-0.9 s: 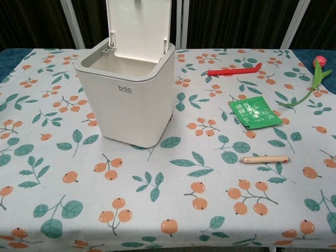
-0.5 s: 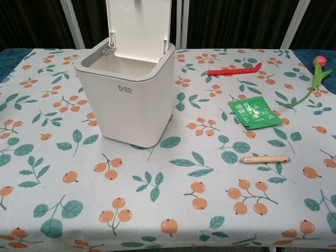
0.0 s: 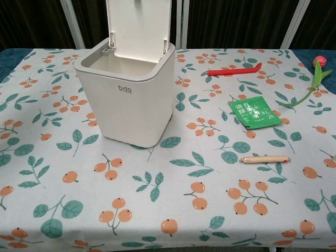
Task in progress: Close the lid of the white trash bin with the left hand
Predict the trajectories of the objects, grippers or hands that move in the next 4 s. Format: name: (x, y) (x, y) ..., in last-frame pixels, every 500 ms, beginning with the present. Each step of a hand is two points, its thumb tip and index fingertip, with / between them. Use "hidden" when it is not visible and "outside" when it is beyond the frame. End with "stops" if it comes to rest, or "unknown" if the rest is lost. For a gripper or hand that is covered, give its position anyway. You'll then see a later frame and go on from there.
white trash bin lid: (138, 26) (138, 26) (138, 26) (135, 27) (129, 35) (126, 45) (125, 54) (126, 58) (126, 58)
left robot hand: outside (59, 0)/(74, 0) (131, 4)/(143, 0) (124, 7)/(136, 0) (106, 26)/(126, 22) (94, 38)/(116, 42) (91, 51)/(113, 56) (94, 64)/(116, 66) (82, 49)/(108, 46)

